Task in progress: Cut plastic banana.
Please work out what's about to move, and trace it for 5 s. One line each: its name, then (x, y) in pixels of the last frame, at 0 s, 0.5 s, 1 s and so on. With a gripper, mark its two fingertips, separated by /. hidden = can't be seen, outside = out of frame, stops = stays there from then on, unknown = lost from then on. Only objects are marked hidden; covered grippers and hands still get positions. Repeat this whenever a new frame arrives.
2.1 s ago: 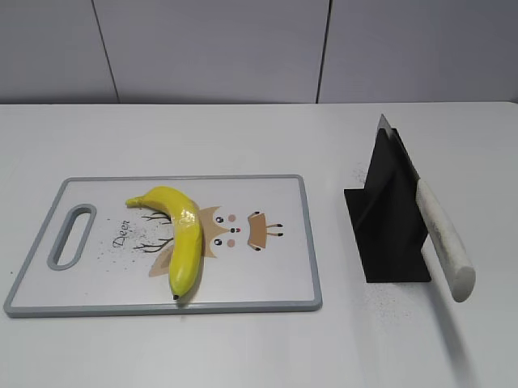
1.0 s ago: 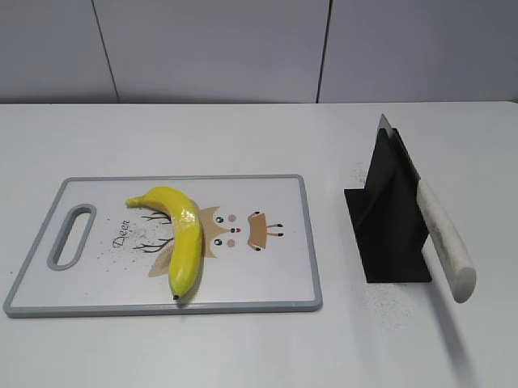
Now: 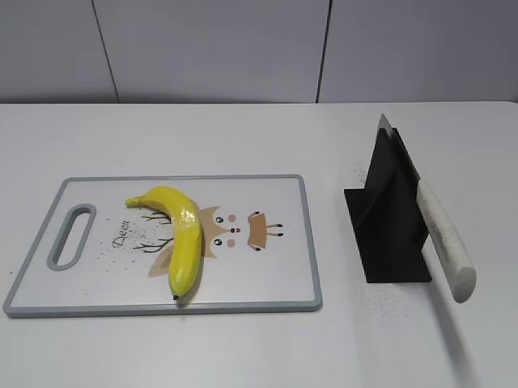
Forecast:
knife with white handle: (427, 212) (427, 212) (427, 212) (427, 212) (431, 202) (447, 162) (460, 106) (424, 92) (356, 91) (261, 113) (217, 113)
robot's left gripper: outside outside outside outside outside outside outside outside outside outside (69, 72)/(68, 129)
robot's right gripper: outside outside (453, 219)/(512, 217) (421, 260)/(471, 260) (424, 267)/(442, 268) (448, 219)/(466, 220) (485, 182)/(504, 182) (491, 126)/(508, 120) (423, 106)/(430, 96) (340, 121)/(341, 110) (296, 122)/(295, 111)

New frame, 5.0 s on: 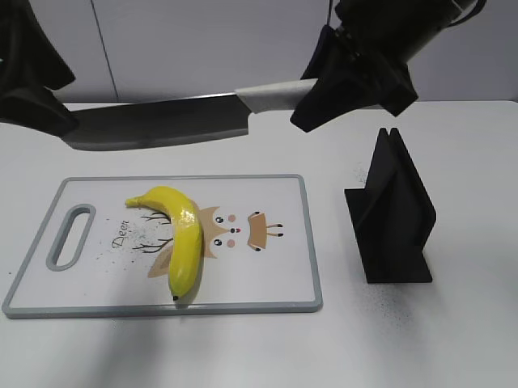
knife with white handle: (217, 113) (200, 93) (212, 118) (228, 207) (226, 188) (217, 132) (229, 117) (285, 106) (338, 94) (429, 105) (445, 133)
robot's left gripper: (69, 72)/(68, 129) (93, 96)/(94, 106) (117, 126)/(117, 129) (154, 216)/(154, 219) (152, 204)/(152, 207) (121, 139)/(121, 142) (119, 114)/(123, 136) (46, 43)/(79, 88) outside outside outside
robot's right gripper: (296, 122)/(295, 111) (276, 105)/(276, 95) (279, 127)/(279, 117) (283, 226)/(284, 218) (285, 211)/(286, 203) (292, 137)/(291, 127) (293, 135)/(292, 125) (327, 124)/(331, 116) (358, 108)/(368, 104) (434, 122)/(452, 123) (449, 154)/(466, 157)

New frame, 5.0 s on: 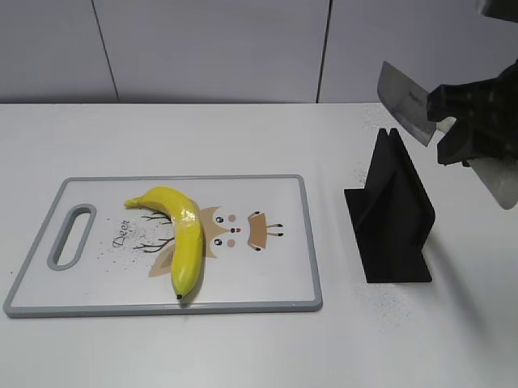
knife with white handle: (445, 133) (440, 153) (432, 172) (427, 185) (422, 198) stops
robot's right gripper: (449, 154)/(466, 157) (442, 167)/(459, 169) (428, 206)/(444, 207) (417, 232)/(479, 233) (516, 242)/outside outside outside stops

